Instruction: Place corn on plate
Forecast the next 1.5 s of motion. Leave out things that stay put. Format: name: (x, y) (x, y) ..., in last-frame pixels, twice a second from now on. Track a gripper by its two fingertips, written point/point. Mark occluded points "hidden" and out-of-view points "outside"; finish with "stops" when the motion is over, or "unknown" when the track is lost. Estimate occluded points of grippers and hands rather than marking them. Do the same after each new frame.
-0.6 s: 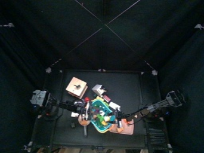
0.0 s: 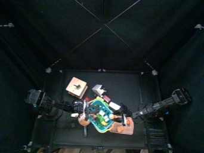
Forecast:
yellow toy corn: (113, 117) (119, 120) (120, 121) (119, 121)
robot's left gripper: (97, 108)/(97, 114) (95, 109)/(95, 115) (95, 110)/(94, 116) (93, 105)/(93, 111)
robot's right gripper: (114, 121)/(113, 115) (120, 126)/(122, 122) (119, 122)/(121, 118) (118, 123)/(121, 118)

